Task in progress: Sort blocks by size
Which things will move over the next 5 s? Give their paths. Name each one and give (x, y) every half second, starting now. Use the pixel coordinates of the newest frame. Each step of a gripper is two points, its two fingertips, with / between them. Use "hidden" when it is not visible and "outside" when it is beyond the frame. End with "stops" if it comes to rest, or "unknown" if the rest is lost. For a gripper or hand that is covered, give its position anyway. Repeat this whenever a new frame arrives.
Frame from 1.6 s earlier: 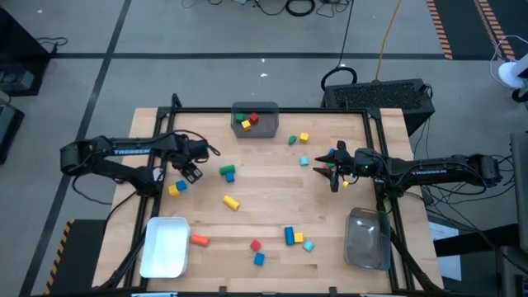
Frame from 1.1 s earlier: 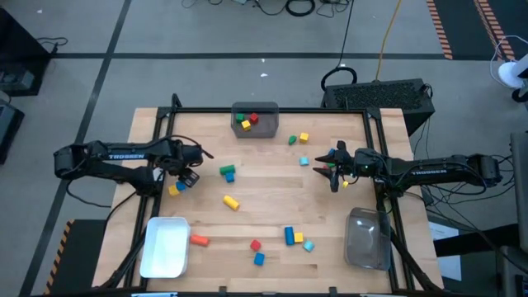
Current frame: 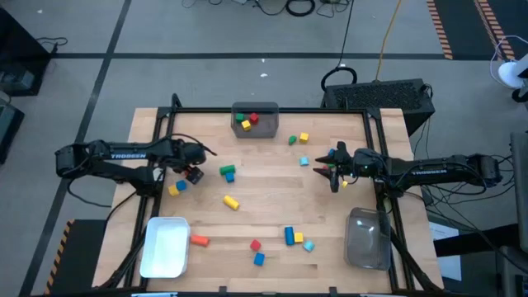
red cube: (186, 171) hidden hidden hidden hidden hidden (253, 115) hidden hidden (259, 125) (259, 125)
robot's left gripper: (181, 163)/(193, 173) (183, 168)/(193, 177) (188, 171)/(193, 176) (204, 160)/(209, 164) (224, 141)/(230, 144) (241, 126)/(246, 129) (246, 117)/(251, 121) (251, 116)/(256, 121) (254, 117)/(259, 123) (244, 114)/(252, 123) (224, 124)/(232, 134)

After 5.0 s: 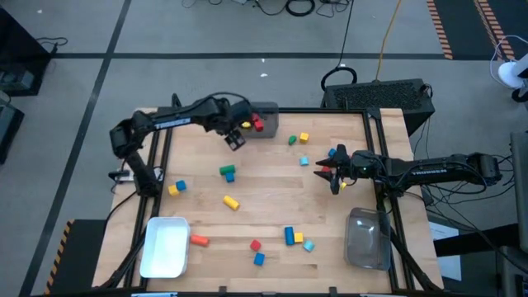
robot's left gripper: (224, 124)/(232, 134) (203, 156)/(210, 166) (184, 174)/(190, 186) (176, 179)/(182, 190) (177, 182)/(182, 193) (180, 185)/(183, 191) (200, 171)/(204, 177) (226, 140)/(231, 145) (243, 120)/(248, 125) (253, 112)/(257, 117) (260, 112)/(265, 116)

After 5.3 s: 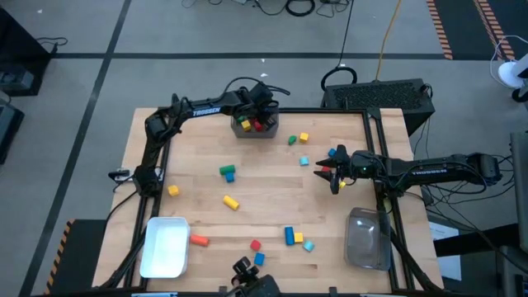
robot's left gripper: (261, 109)/(267, 115) (252, 114)/(258, 121) (237, 130)/(241, 139) (208, 152)/(213, 161) (187, 177)/(192, 185) (176, 184)/(180, 194) (176, 185)/(180, 194) (180, 186)/(183, 195) (172, 185)/(175, 194) stops

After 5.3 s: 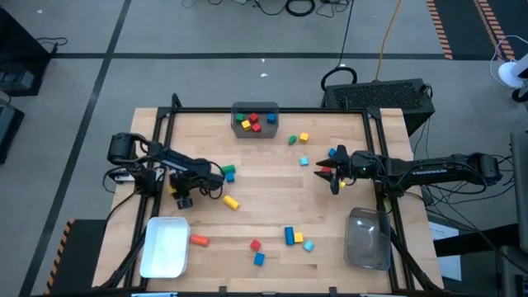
yellow cube: (173, 190) (187, 181) hidden (251, 109) (258, 113) hidden (260, 122) stops
robot's left gripper: (171, 187)/(173, 194) (196, 172)/(198, 179) (237, 134)/(241, 140) (254, 109)/(258, 114) (259, 113)/(264, 118) (257, 113)/(264, 120) (242, 128)/(248, 138) (232, 161)/(236, 171) (229, 169)/(232, 179) (230, 174)/(233, 184) (237, 173)/(239, 183)

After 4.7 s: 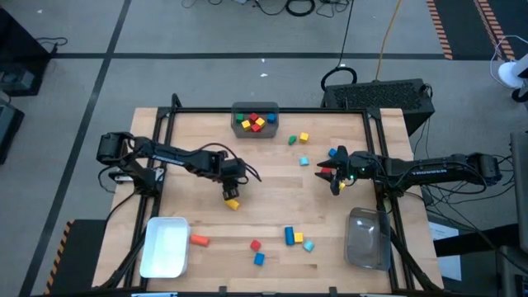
robot's left gripper: (234, 173)/(236, 183) (235, 173)/(237, 183) (236, 174)/(238, 180) (245, 158)/(247, 164) (250, 123)/(254, 129) (253, 116)/(257, 120) (249, 115)/(252, 119) (245, 109)/(251, 115) (244, 107)/(251, 113) (248, 105)/(255, 112) (272, 116)/(276, 123)

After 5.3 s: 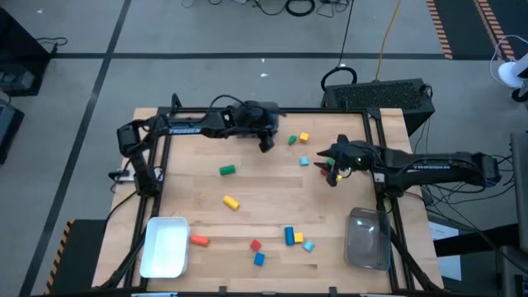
yellow cube: (304, 138) (304, 138) hidden hidden (302, 139) (289, 154) (278, 166) (276, 170) (273, 164) (268, 146) (263, 127)
robot's left gripper: (274, 124)/(277, 132) (265, 131)/(268, 140) (257, 136)/(259, 145) (250, 131)/(253, 140) (251, 134)/(255, 143) (262, 144)/(263, 154) (271, 159)/(270, 169) (275, 167)/(273, 176) (281, 171)/(278, 179) (280, 162)/(279, 169) (268, 131)/(269, 138)
robot's right gripper: (314, 163)/(317, 155) (305, 157)/(309, 149) (301, 142)/(304, 134) (302, 143)/(306, 132) (301, 140)/(303, 135) (285, 157)/(285, 153) (275, 172)/(274, 167) (274, 171)/(273, 166) (274, 176)/(273, 171) (275, 171)/(273, 164) (291, 153)/(291, 144)

